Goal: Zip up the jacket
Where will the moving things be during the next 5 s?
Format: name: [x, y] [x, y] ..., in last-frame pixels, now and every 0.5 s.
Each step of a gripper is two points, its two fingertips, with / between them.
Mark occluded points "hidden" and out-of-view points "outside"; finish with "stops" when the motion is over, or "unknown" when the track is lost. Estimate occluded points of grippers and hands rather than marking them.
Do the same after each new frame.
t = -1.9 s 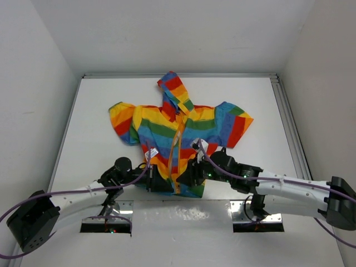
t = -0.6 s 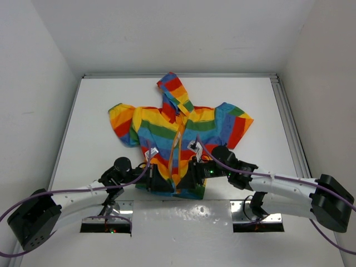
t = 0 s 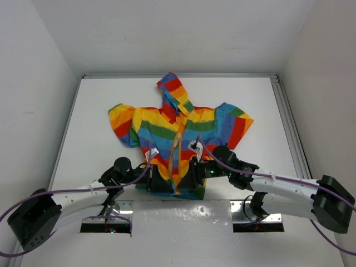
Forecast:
rainbow striped hooded jacket: [178, 135] [178, 135] [178, 135] [178, 135] [178, 135] [178, 135] [178, 135] [179, 134] [191, 120] [193, 116] [192, 116]
robot's left gripper: [174, 190]/[174, 191] [174, 190]/[174, 190] [174, 190]/[174, 190] [174, 190]/[174, 190] [174, 190]/[174, 190] [173, 187]/[174, 187] [169, 162]/[178, 163] [142, 154]/[146, 152] [170, 116]/[177, 114] [160, 153]/[165, 152] [169, 173]/[178, 170]
robot's right gripper: [177, 186]/[178, 184] [177, 186]/[178, 184] [177, 186]/[178, 185] [177, 187]/[177, 187] [176, 185]/[176, 185] [176, 177]/[176, 177] [184, 178]/[184, 178] [184, 179]/[184, 179] [181, 166]/[181, 166] [180, 156]/[180, 156] [179, 160]/[179, 160]

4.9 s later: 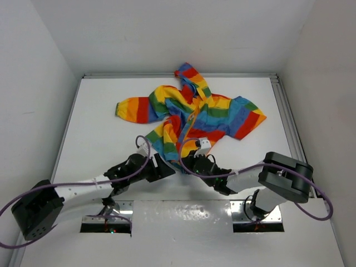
rainbow striped hooded jacket: [192, 116] [192, 116] [192, 116] [192, 116] [192, 116] [192, 116] [192, 117] [189, 119] [187, 121] [184, 124] [182, 126]
robot's left gripper: [165, 173]/[174, 170] [173, 170]/[179, 167] [174, 169]/[180, 165] [175, 167]/[181, 163] [178, 165]/[182, 163] [183, 169]/[185, 168] [180, 173]/[181, 172] [170, 171]/[171, 171] [168, 169]/[169, 168] [158, 170]/[158, 169] [158, 180]/[159, 179]
robot's right gripper: [180, 159]/[180, 159] [182, 164]/[182, 164] [183, 165]/[183, 165] [184, 165]/[184, 165] [186, 167]/[186, 167] [186, 169]/[186, 169] [183, 168]/[183, 168] [172, 163]/[172, 163] [171, 161]/[171, 161] [166, 155]/[166, 155] [184, 167]/[184, 167]

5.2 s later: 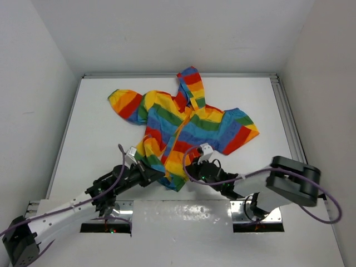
robot's left gripper: [163, 173]/[164, 173] [156, 181]/[158, 180] [159, 178]/[164, 173] [162, 175]/[163, 174] [162, 167]/[163, 167] [165, 166]/[165, 166] stops
robot's right gripper: [184, 168]/[184, 168] [171, 176]/[176, 174] [174, 180]/[179, 178] [176, 178]/[178, 177] [167, 165]/[170, 165] [165, 163]/[168, 162] [161, 163]/[163, 162] [165, 163]/[166, 162] stops

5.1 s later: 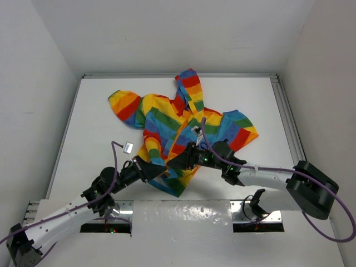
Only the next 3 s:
robot's left gripper: [166, 167]/[166, 167] [166, 167]/[166, 167] [164, 166]/[165, 166] [162, 171]/[162, 171] [137, 148]/[138, 149] [122, 147]/[123, 147] [137, 135]/[156, 131]
robot's right gripper: [167, 163]/[168, 162] [165, 163]/[166, 163] [165, 160]/[165, 160] [172, 153]/[172, 153] [193, 102]/[193, 102] [229, 88]/[229, 88] [199, 92]/[219, 93]

